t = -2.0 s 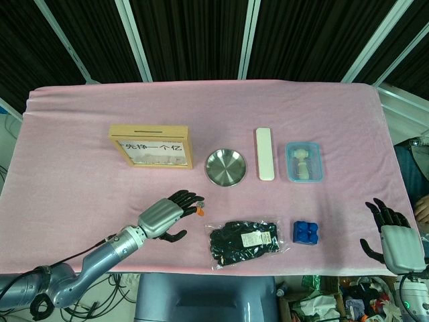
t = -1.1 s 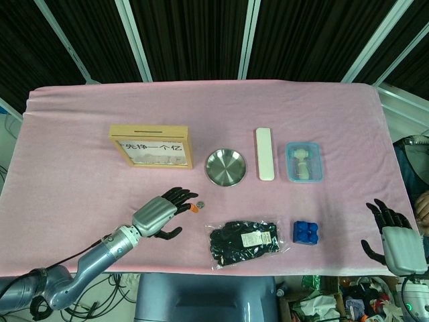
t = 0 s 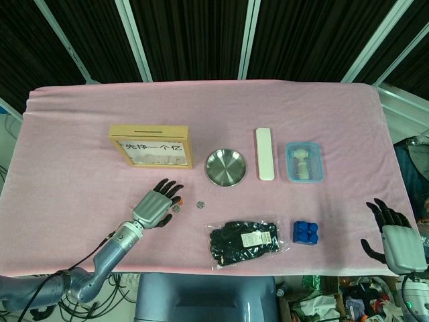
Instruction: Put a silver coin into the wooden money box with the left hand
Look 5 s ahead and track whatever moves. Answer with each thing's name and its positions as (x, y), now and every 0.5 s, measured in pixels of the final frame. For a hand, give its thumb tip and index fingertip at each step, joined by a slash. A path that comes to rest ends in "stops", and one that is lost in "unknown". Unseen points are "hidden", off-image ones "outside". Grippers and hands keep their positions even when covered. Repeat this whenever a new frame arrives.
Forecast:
silver coin: (176, 209) (176, 209) (176, 209) (176, 209) (176, 209) (176, 209) (176, 209) (174, 210) (171, 210) (168, 211) (166, 211)
left robot hand: (171, 215)/(181, 204) (168, 213)/(176, 207) (170, 214)/(178, 207) (171, 214)/(178, 206) (171, 214)/(178, 207) (172, 215)/(179, 208) (172, 215)/(178, 209) (170, 215)/(176, 210) (166, 215)/(172, 211) (164, 215)/(169, 211) (163, 214)/(168, 211)

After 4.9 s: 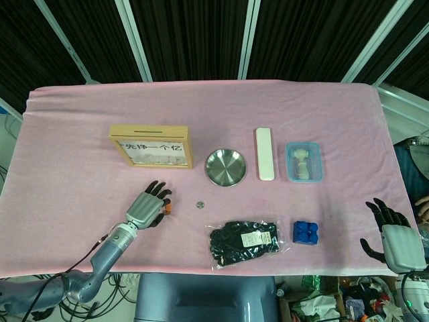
silver coin: (166, 211) (166, 211) (168, 211) (168, 211) (169, 207) (162, 189) (153, 153) (144, 128) (140, 126) (142, 129) (145, 129)
left robot hand: (163, 214)/(168, 211) (164, 212)/(168, 210) (166, 210)/(169, 209) (167, 210)/(169, 209) (167, 206)/(170, 205) (160, 189)/(163, 187) (150, 153)/(153, 151) (141, 128)/(144, 126) (137, 126)/(140, 124) (140, 129)/(142, 126) (142, 129)/(144, 126)

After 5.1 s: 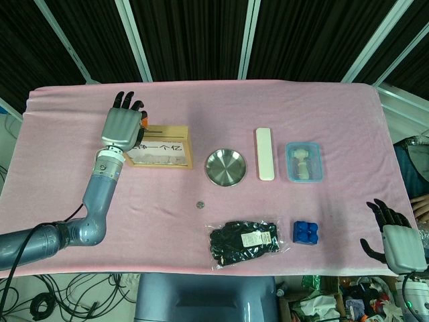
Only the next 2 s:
left robot hand: (143, 129)/(145, 125) (144, 130)/(146, 127) (144, 131)/(151, 116) (111, 162)/(118, 136) (66, 216)/(69, 184)

